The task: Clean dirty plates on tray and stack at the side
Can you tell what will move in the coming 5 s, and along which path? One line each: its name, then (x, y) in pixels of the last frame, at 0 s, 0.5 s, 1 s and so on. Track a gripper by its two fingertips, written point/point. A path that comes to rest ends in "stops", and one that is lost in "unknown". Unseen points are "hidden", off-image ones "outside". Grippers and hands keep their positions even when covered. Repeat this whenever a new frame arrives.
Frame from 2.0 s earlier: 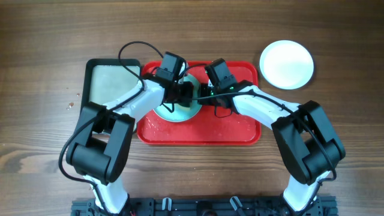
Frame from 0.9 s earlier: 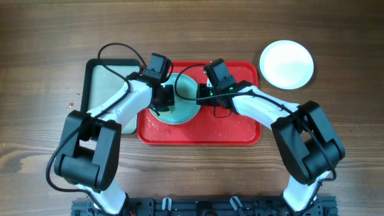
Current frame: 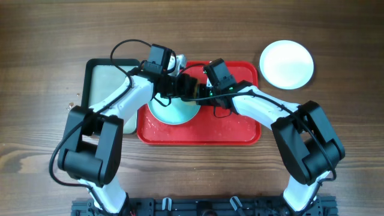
light teal plate: (174, 99) (173, 100) (173, 100) (174, 100) (181, 77) (179, 63) (152, 60) (125, 62) (118, 70) (123, 72) (135, 69)
green and yellow sponge: (191, 91) (188, 99) (165, 86) (111, 99) (108, 104) (112, 106) (108, 108) (103, 110) (103, 110) (104, 109) (106, 108)
robot's left gripper: (193, 90)/(193, 90) (190, 98)/(190, 98) (163, 83)/(164, 83) (94, 93)/(94, 93) (107, 102)/(108, 102) (112, 100)/(112, 100) (109, 102)/(109, 102) (98, 107)/(98, 107) stops
robot's right gripper: (199, 96)/(199, 96) (199, 97)/(199, 97) (198, 97)/(199, 97) (198, 96)/(201, 96) (210, 73)/(210, 73) (205, 61)/(206, 61) (174, 51)/(174, 51) (153, 38)/(153, 38) (118, 62)/(118, 62) (119, 64)/(119, 64) (141, 47)/(141, 47)

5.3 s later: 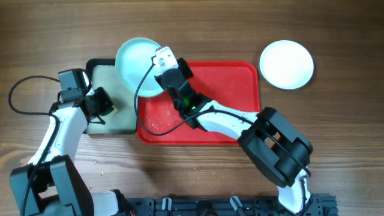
light teal plate: (142, 67) (173, 79) (187, 82) (209, 72) (260, 60) (288, 56) (288, 60) (286, 64) stops
green and yellow sponge: (107, 107) (116, 88) (119, 94) stops
robot's left gripper: (105, 102)/(105, 102) (118, 87)/(118, 87) (116, 93)/(124, 93) (96, 81)/(125, 79) (97, 85)/(126, 82) stops
robot's right gripper: (166, 54)/(167, 54) (197, 63)/(197, 63) (212, 67)/(212, 67) (229, 59)/(229, 59) (299, 58)/(299, 58) (313, 64)/(313, 64) (316, 67)/(316, 68) (298, 63)/(320, 73) (290, 64)/(315, 75) stops

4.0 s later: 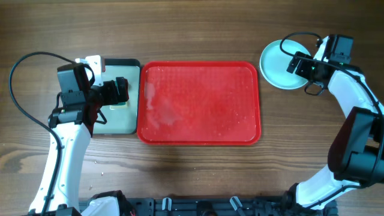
robot's left gripper: (97, 85)/(126, 82) (97, 85)/(126, 82) (97, 85)/(126, 82) (97, 85)/(126, 82) (97, 85)/(126, 82) (97, 85)/(126, 82) (97, 85)/(126, 82) (97, 85)/(126, 82) (97, 85)/(126, 82) (97, 85)/(126, 82) (86, 77)/(119, 75)
robot's right gripper: (290, 64)/(315, 75) (290, 64)/(315, 75) (290, 64)/(315, 74) (268, 34)/(299, 37) (297, 59)/(337, 58) (284, 107)/(317, 102) (280, 106)/(312, 103) (271, 112)/(305, 107) (275, 111)/(309, 108) stops

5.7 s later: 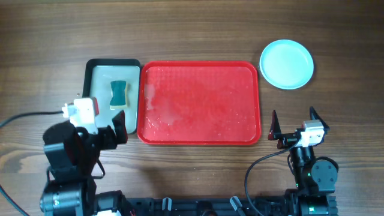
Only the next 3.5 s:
robot's left gripper: (88, 114)/(122, 112) (96, 109)/(132, 114) (79, 106)/(125, 117) (96, 103)/(135, 112) (102, 111)/(134, 113) (97, 115)/(129, 113) stops

